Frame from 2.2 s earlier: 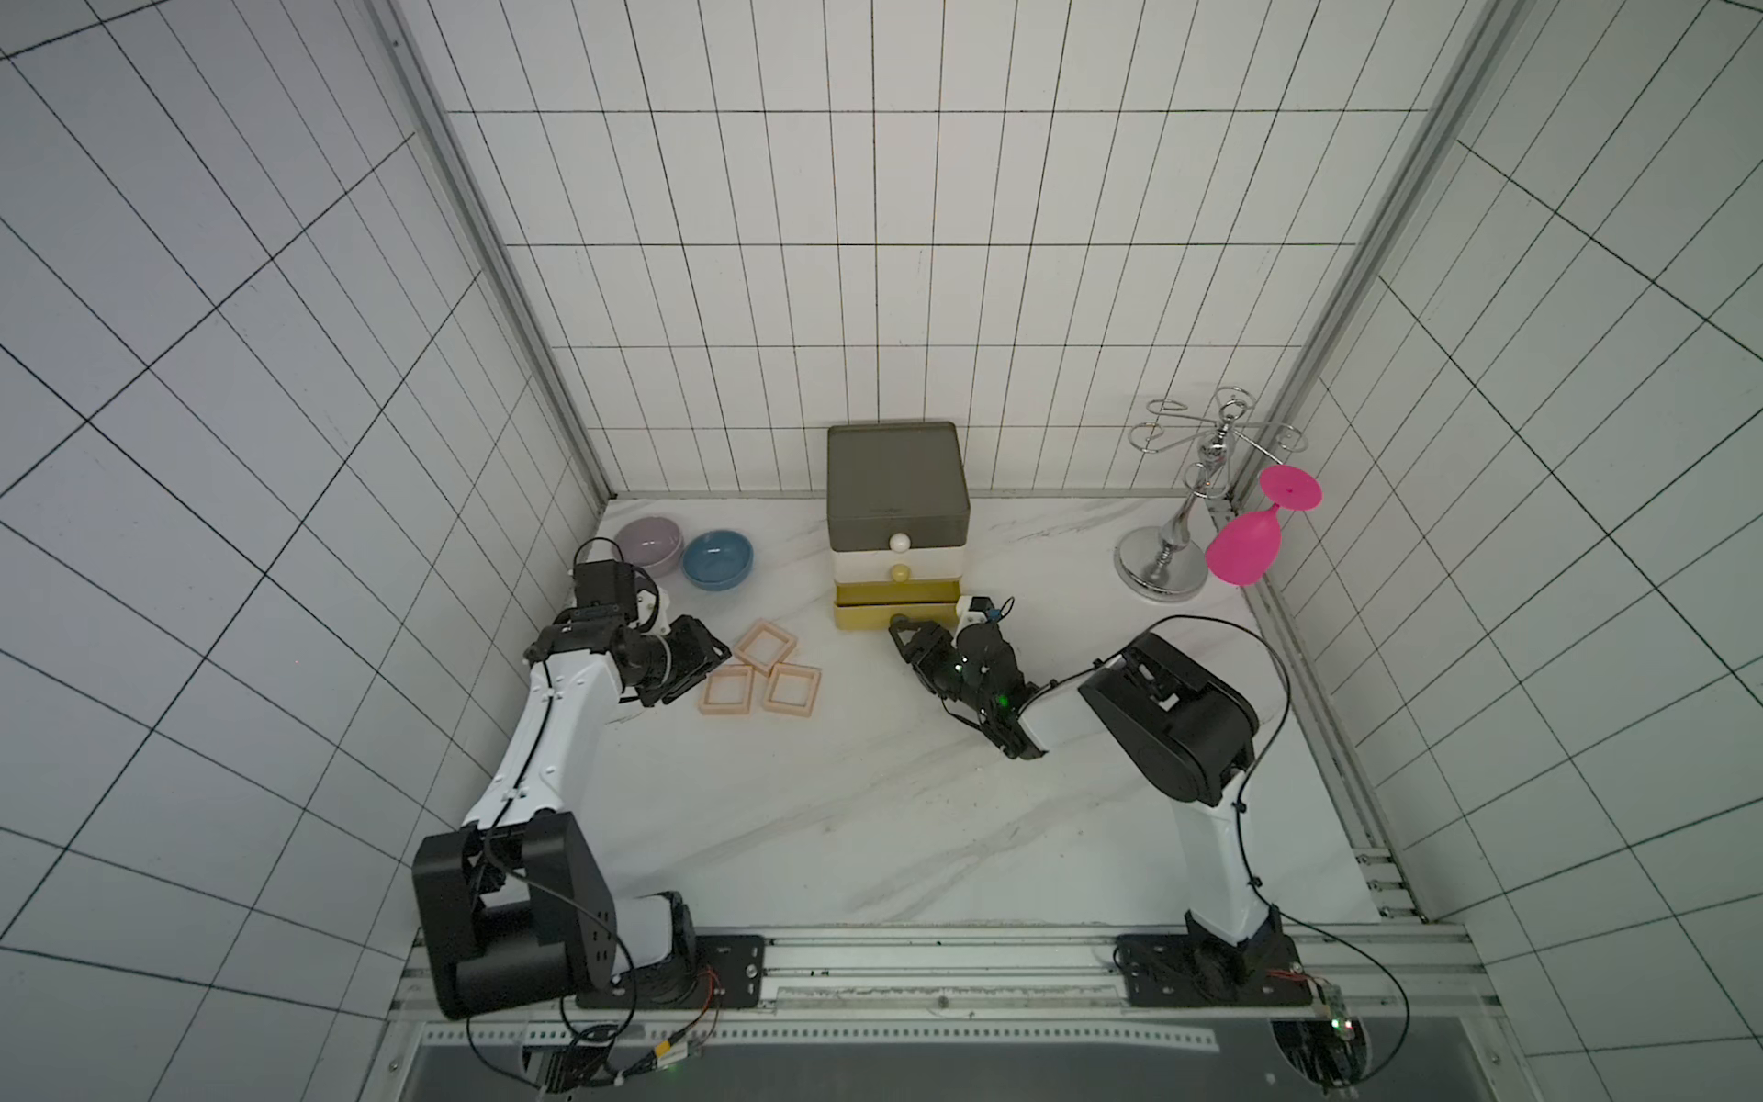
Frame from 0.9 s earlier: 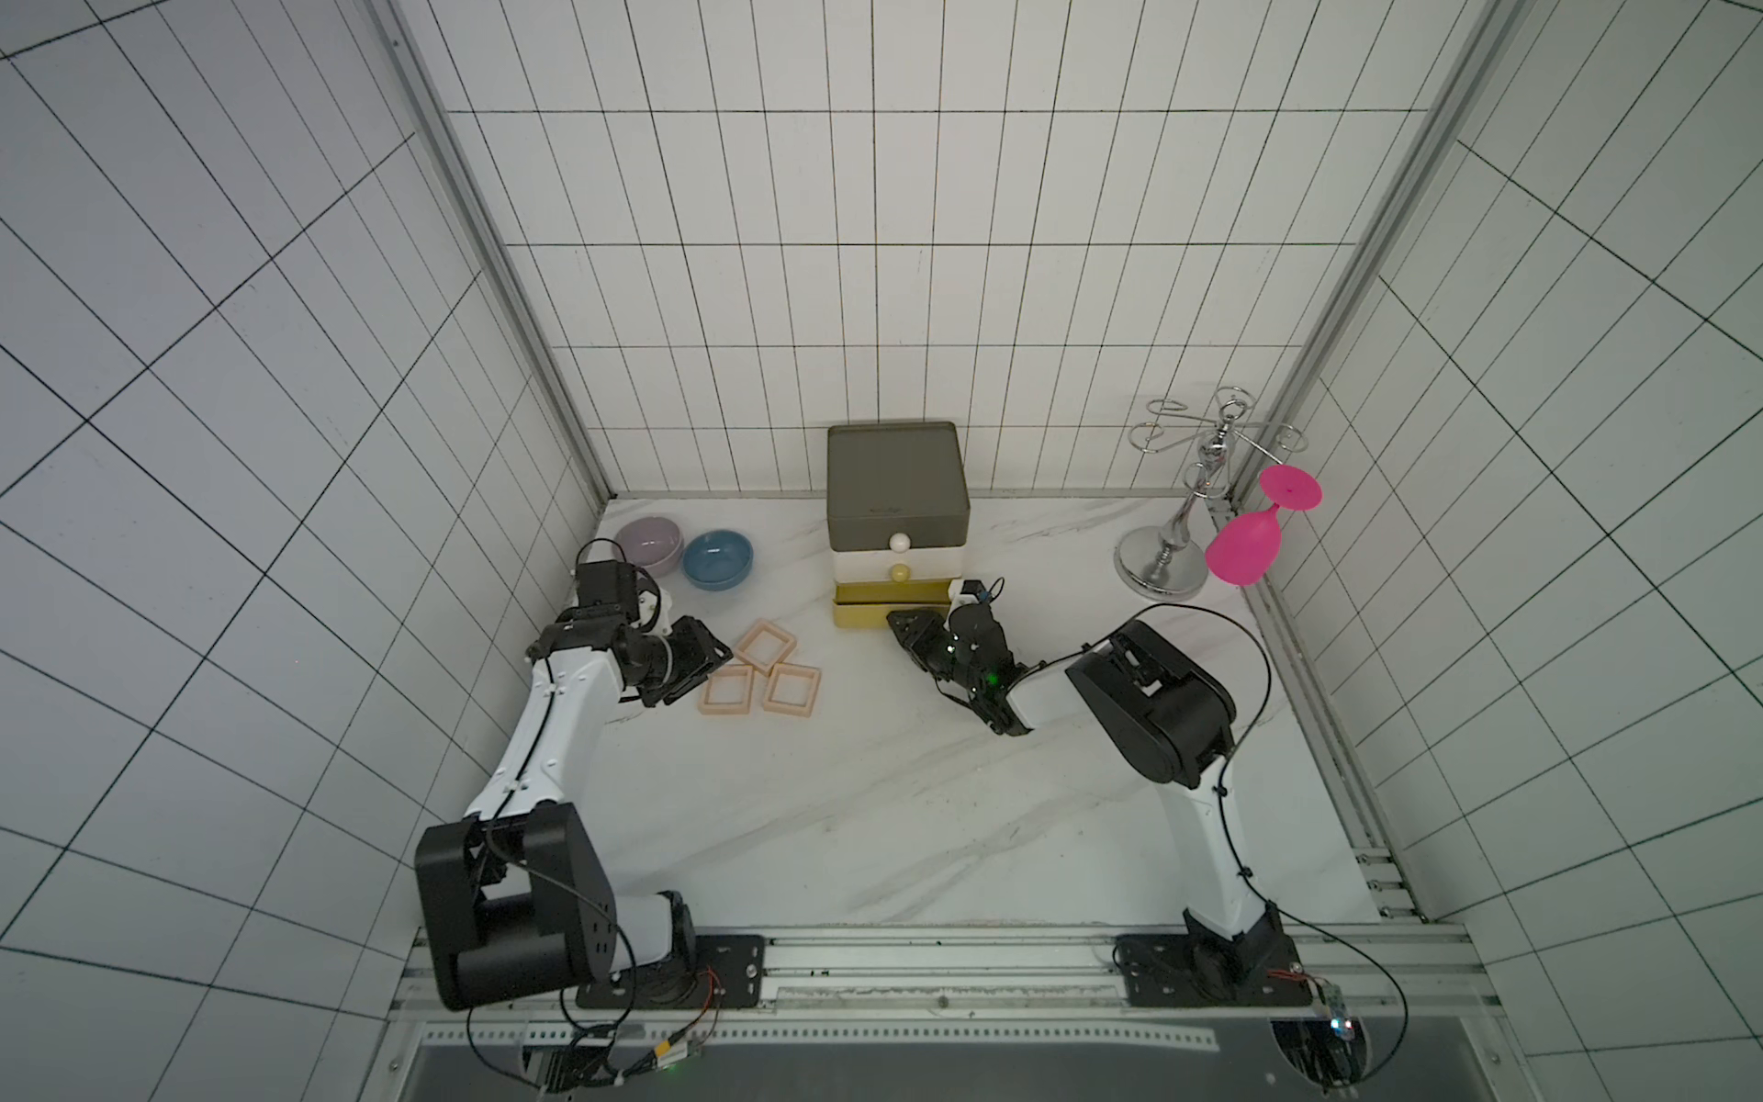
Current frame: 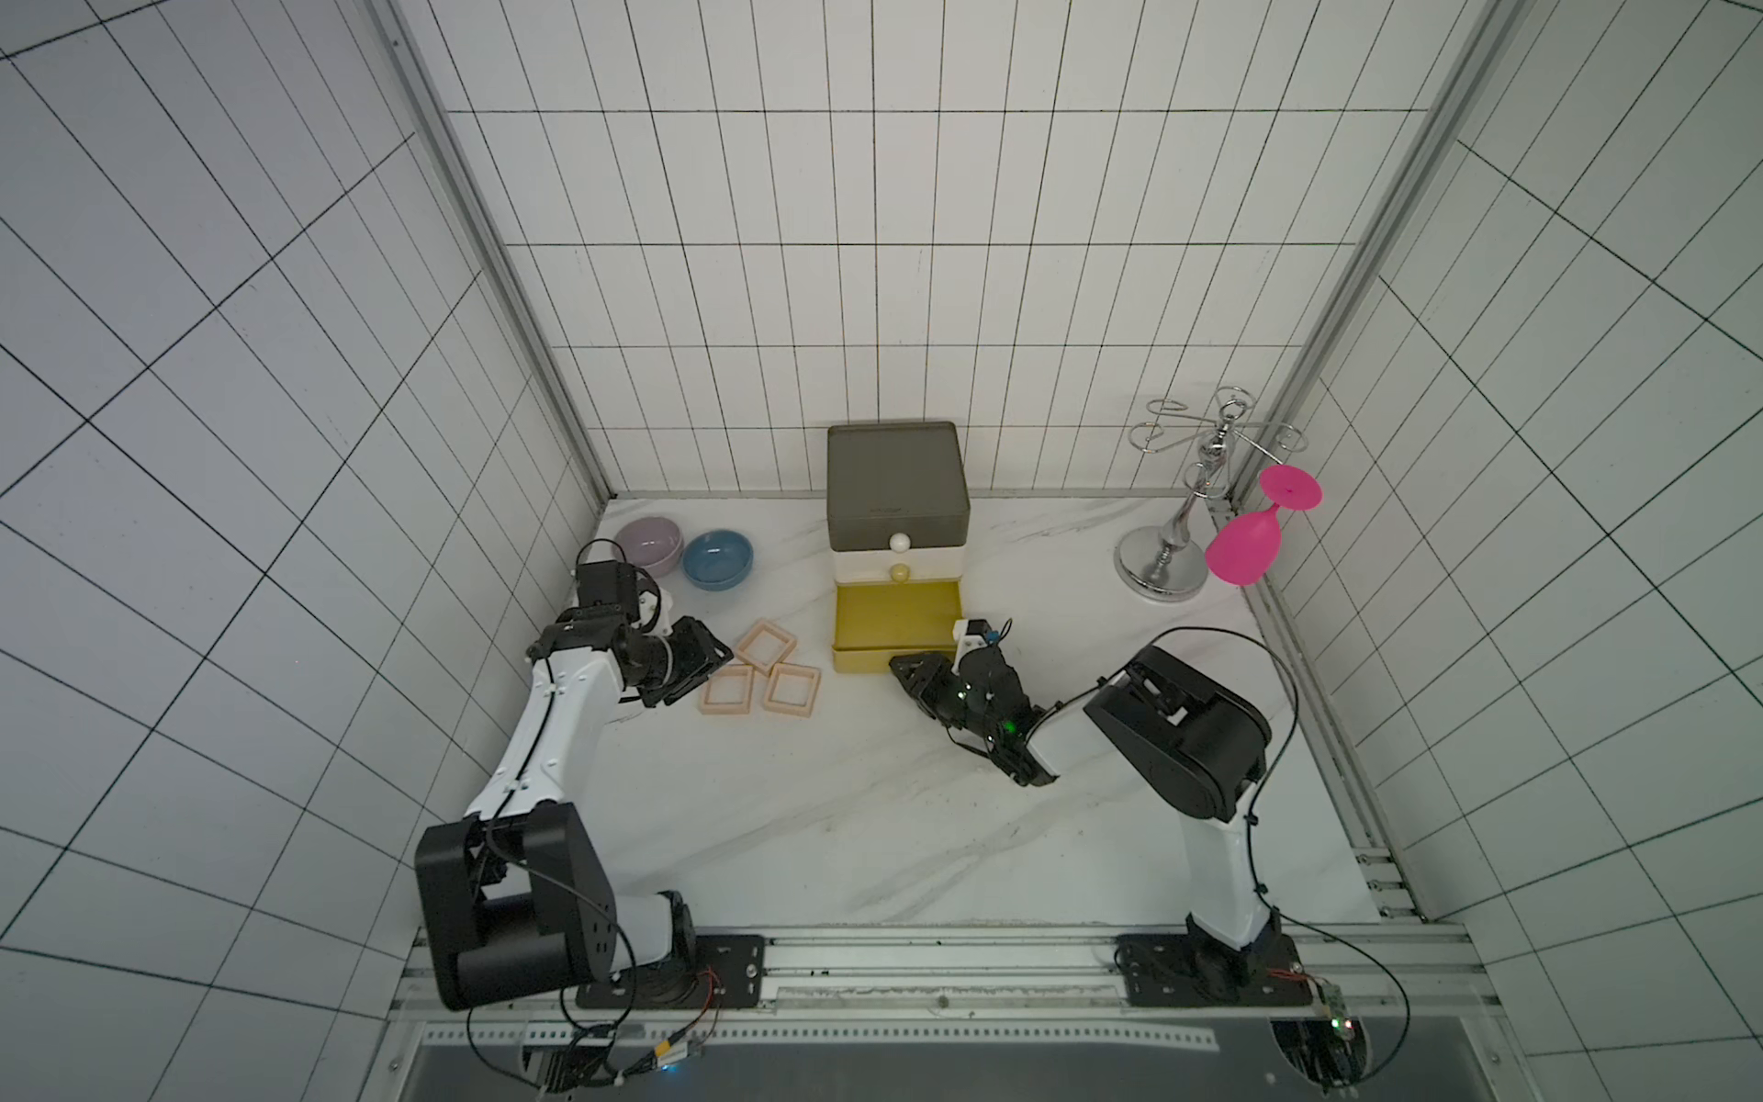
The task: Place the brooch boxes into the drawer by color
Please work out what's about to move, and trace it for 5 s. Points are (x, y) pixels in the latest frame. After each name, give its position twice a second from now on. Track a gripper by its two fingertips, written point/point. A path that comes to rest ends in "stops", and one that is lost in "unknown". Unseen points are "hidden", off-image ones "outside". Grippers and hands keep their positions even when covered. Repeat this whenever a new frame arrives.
peach square brooch box: (727, 689) (727, 689) (727, 689) (727, 689) (727, 689) (722, 689) (719, 689) (801, 633) (841, 617) (850, 625) (856, 632)
robot's left gripper: (707, 674)/(731, 655) (700, 685)/(725, 666) (684, 719)/(713, 698) (676, 704)/(702, 689) (693, 707)/(717, 696) (695, 709)/(709, 704) (701, 707)/(704, 706) (771, 636)/(774, 635) (825, 635)/(828, 634) (837, 639)/(840, 639) (833, 644)/(849, 644)
robot's right gripper: (891, 663)/(900, 673) (888, 661)/(906, 679) (895, 663)/(917, 678) (926, 671)/(953, 682) (946, 675)/(976, 686) (961, 678)/(993, 690) (963, 682)/(996, 694) (975, 675)/(1008, 687) (1004, 681)/(1038, 694) stops

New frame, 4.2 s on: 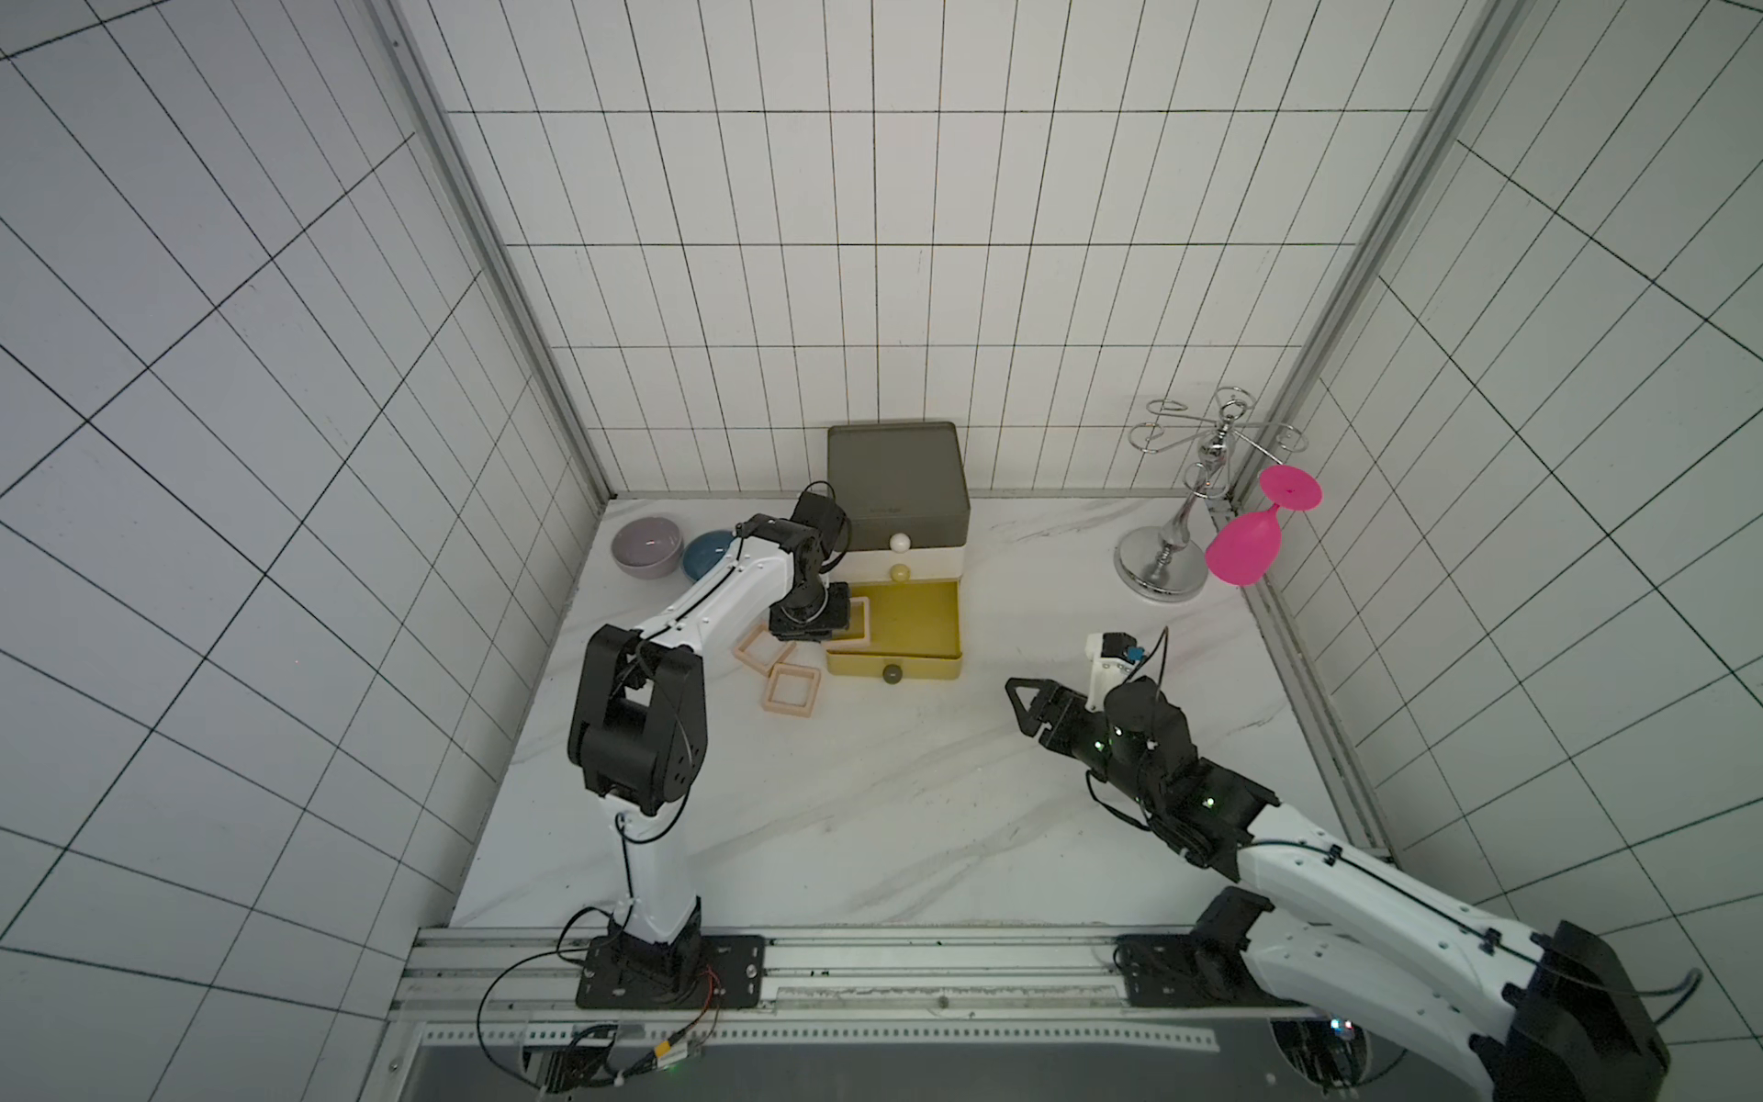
peach square brooch box: (791, 689) (791, 689) (791, 689) (791, 689) (791, 689) (791, 689) (787, 683) (816, 633) (866, 586) (900, 613) (912, 627)
robot's left gripper: (825, 637)/(828, 637) (841, 642)/(843, 642) (832, 643)/(854, 643) (798, 590)/(826, 585) (730, 685)/(757, 674) (757, 703)/(782, 697) (767, 700)/(770, 700) (781, 630)/(783, 630) (845, 608)/(848, 608) (884, 628)/(886, 628) (891, 644)/(893, 643)

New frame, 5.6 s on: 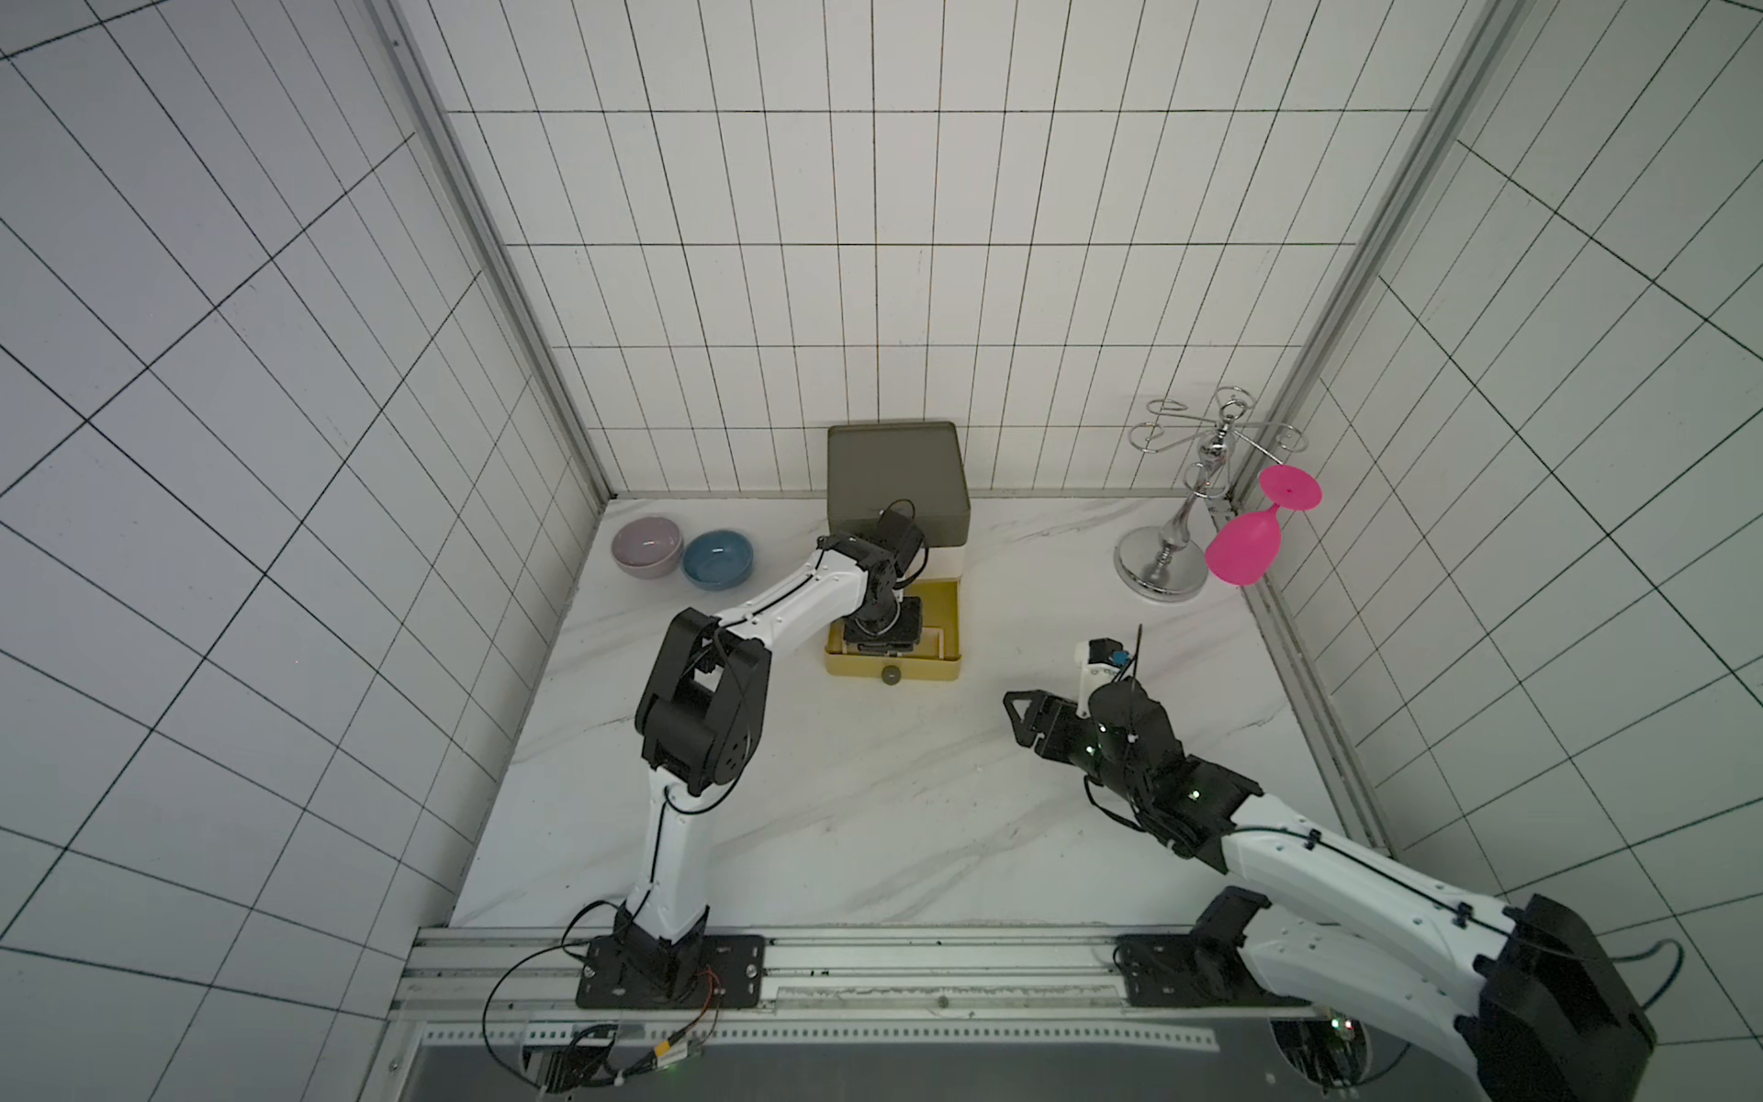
peach square brooch box: hidden (744, 642) (744, 642) (744, 642) (744, 642) (745, 640) (746, 639) (746, 639) (772, 637) (820, 632) (866, 629)
robot's left gripper: (890, 648)/(911, 648) (847, 610)/(876, 608) (712, 640)/(738, 630) (713, 658)/(734, 649) (719, 647)/(736, 641) (727, 645)/(730, 644) (725, 646)/(733, 643) (727, 650)/(734, 647) (730, 648)/(734, 647) (779, 613)/(783, 612) (844, 641)/(847, 641)

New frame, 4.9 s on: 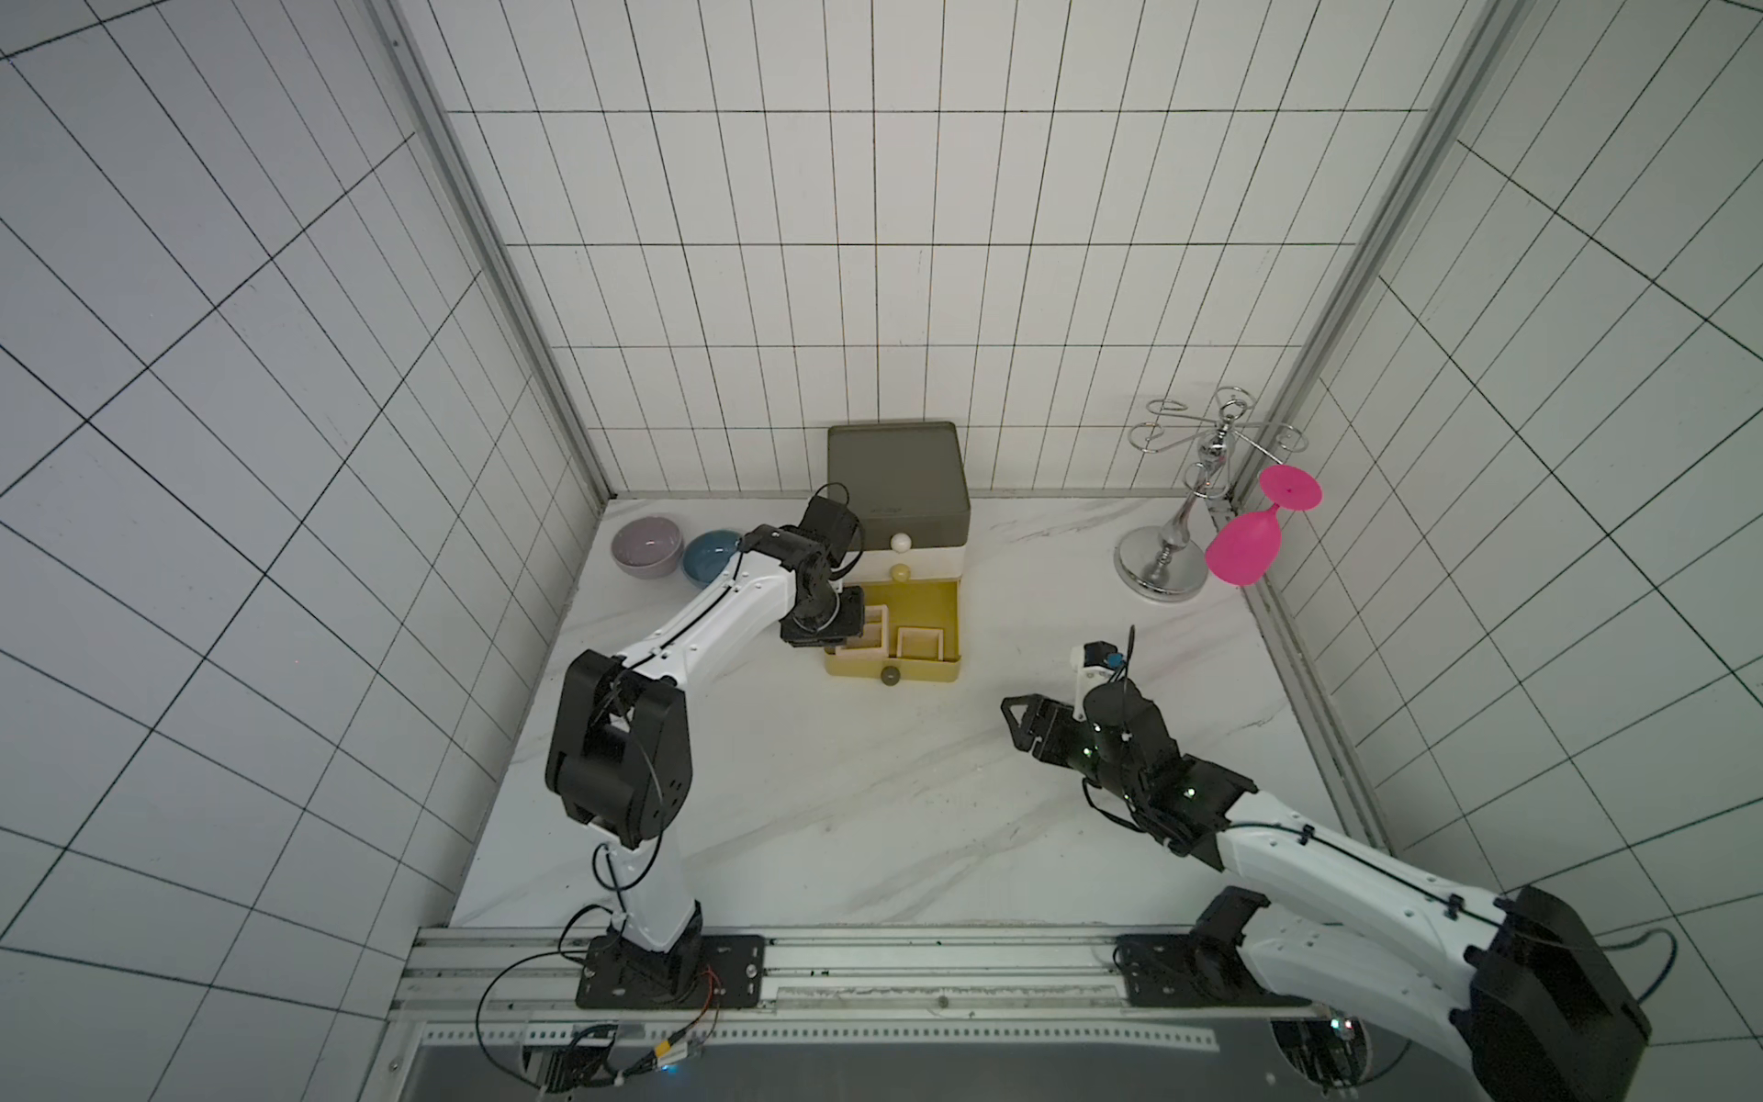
yellow drawer: (892, 625) (892, 625) (892, 625) (892, 625) (892, 625) (895, 617) (900, 599) (898, 583) (898, 577) stops
peach square brooch box: (865, 642) (865, 642) (865, 642) (865, 642) (865, 642) (868, 634) (873, 616) (871, 600) (871, 596) (871, 590) hidden
peach square brooch box: (917, 645) (917, 645) (917, 645) (917, 645) (917, 645) (920, 635) (925, 614) (923, 600) (923, 596) (923, 590) hidden
peach square brooch box: (862, 628) (880, 631) (884, 636) (885, 639) (887, 639) (890, 630) (895, 611) (892, 595) (892, 591) (892, 584) hidden
robot's left gripper: (839, 639)/(843, 638) (862, 631)/(866, 631) (859, 641)/(871, 641) (848, 610)/(880, 609) (741, 638)/(769, 623) (735, 642)/(761, 626) (751, 637)/(775, 621) (749, 641)/(774, 625) (744, 642)/(769, 626) (734, 644)/(760, 629) (723, 647)/(751, 631)
robot's right gripper: (1003, 704)/(1043, 715) (1011, 701)/(1051, 713) (1009, 706)/(1050, 718) (1004, 714)/(1042, 722) (948, 695)/(950, 695) (936, 664)/(937, 665) (933, 624)/(934, 625) (928, 606)/(930, 607) (955, 600)/(956, 601) (952, 590)/(953, 591) (956, 586)/(956, 587)

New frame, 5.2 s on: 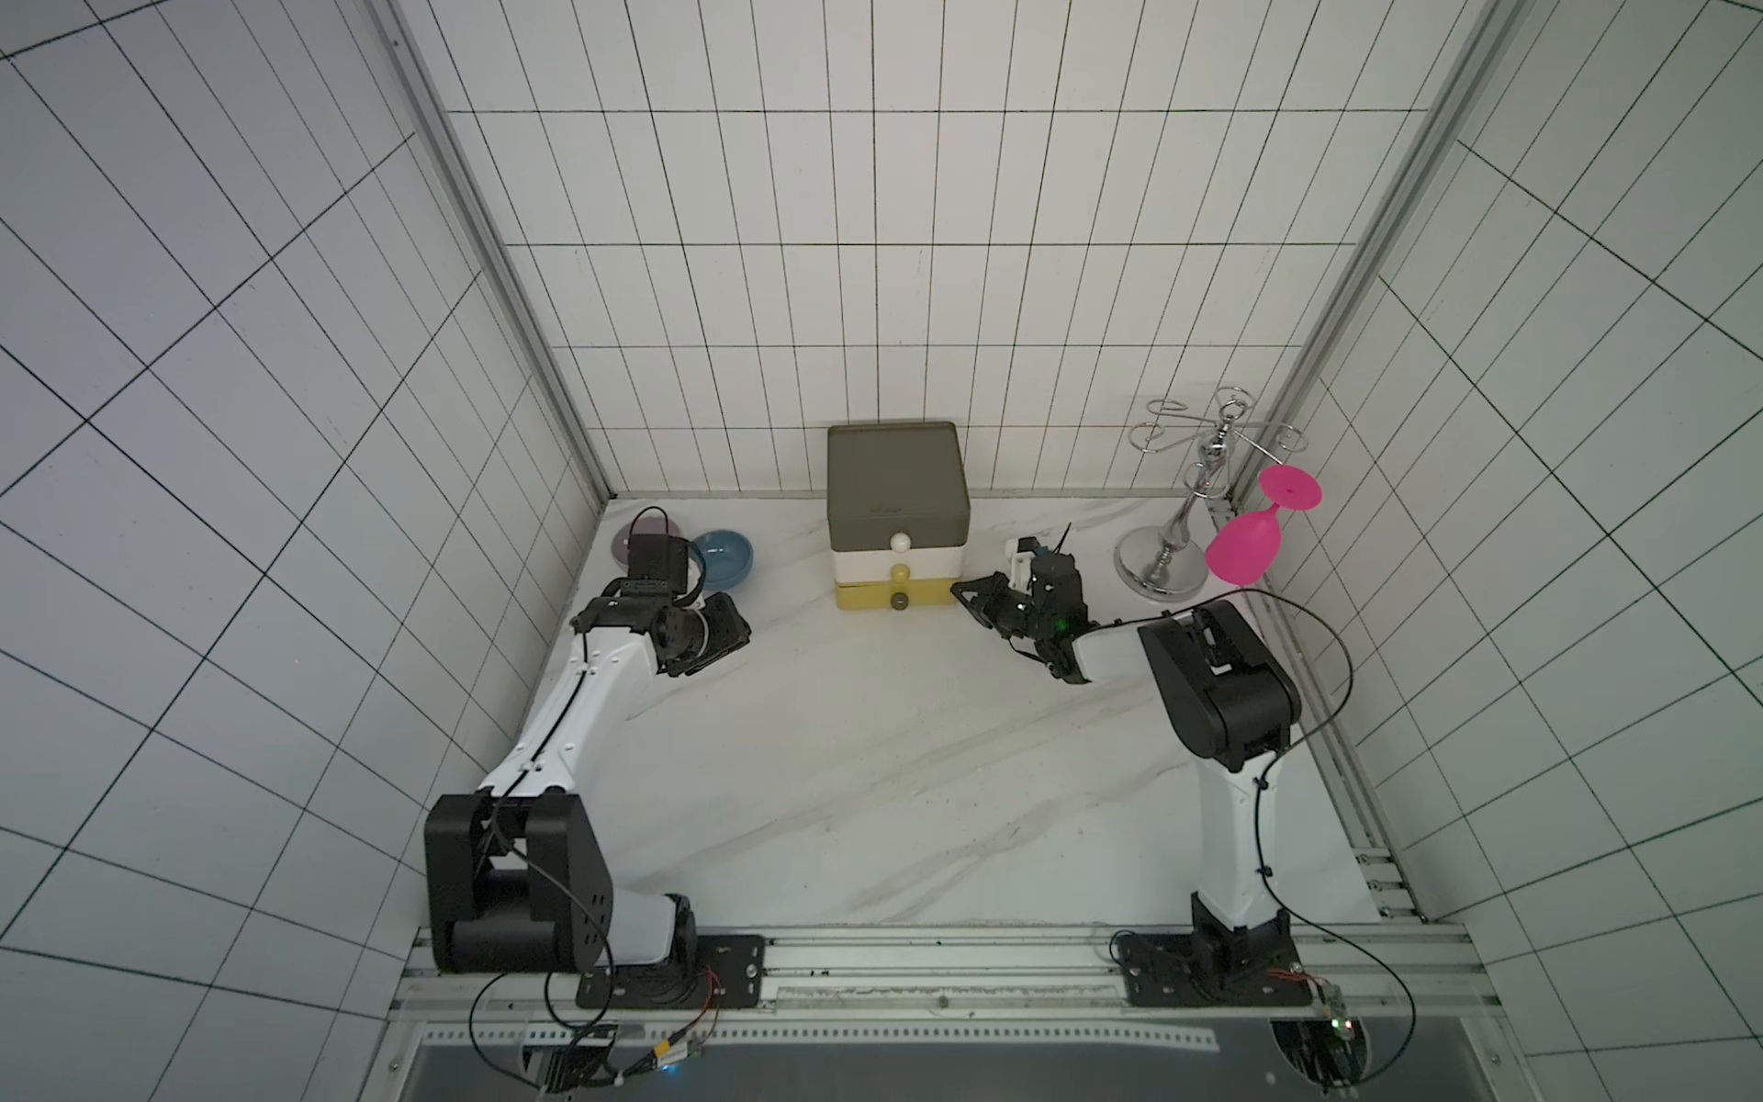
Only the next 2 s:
robot's left gripper: (720, 646)/(748, 630) (699, 635)/(733, 617) (648, 636)/(693, 618) stops
robot's right gripper: (956, 586)/(956, 587) (979, 602)/(998, 625) (1118, 573)/(1166, 598) (1207, 622)/(1278, 653) (1168, 647)/(1235, 666)

